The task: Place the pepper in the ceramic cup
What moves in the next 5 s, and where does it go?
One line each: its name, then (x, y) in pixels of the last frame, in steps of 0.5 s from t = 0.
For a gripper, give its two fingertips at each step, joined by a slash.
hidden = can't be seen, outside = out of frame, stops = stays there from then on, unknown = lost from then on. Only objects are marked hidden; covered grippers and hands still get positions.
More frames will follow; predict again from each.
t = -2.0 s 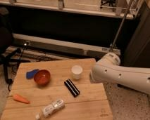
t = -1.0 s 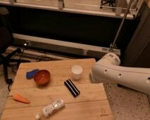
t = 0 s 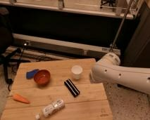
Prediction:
robot's right gripper: (91, 82)/(90, 82) (91, 82)/(90, 82) (87, 79)/(86, 79) (64, 79)/(62, 80) (61, 80)/(59, 82) (55, 76)/(53, 78) (41, 77)/(40, 79) (29, 81)/(25, 91) (25, 79)/(16, 95) (22, 80)/(14, 96) (18, 81)/(13, 97)

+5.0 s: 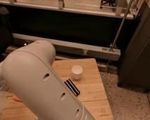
orange pepper: (20, 99) hidden hidden hidden hidden (20, 99) (20, 99) (20, 99) (20, 99) (21, 98) (28, 88)
robot's right gripper: (18, 81)/(13, 97) (17, 81)/(12, 97) (16, 81)/(12, 97) (16, 81)/(12, 97) (16, 84)/(10, 99) (18, 84)/(11, 99) (15, 88)/(7, 103) (17, 90)/(10, 105) (17, 93)/(11, 105) (15, 97)/(13, 100) (17, 90)/(15, 93)

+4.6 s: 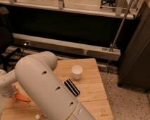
orange pepper: (21, 98) (30, 86) (39, 75) (46, 67) (57, 61) (64, 62) (64, 62) (68, 59) (71, 62) (74, 63) (75, 63)
robot's right gripper: (15, 97)/(13, 100) (19, 86)/(17, 89) (32, 72)/(30, 74) (38, 62)/(36, 64) (50, 55)/(48, 57) (57, 56)/(55, 59) (57, 55)/(55, 58) (63, 51)/(60, 53) (67, 55)/(65, 57) (70, 55)/(68, 57) (75, 53)/(66, 61)

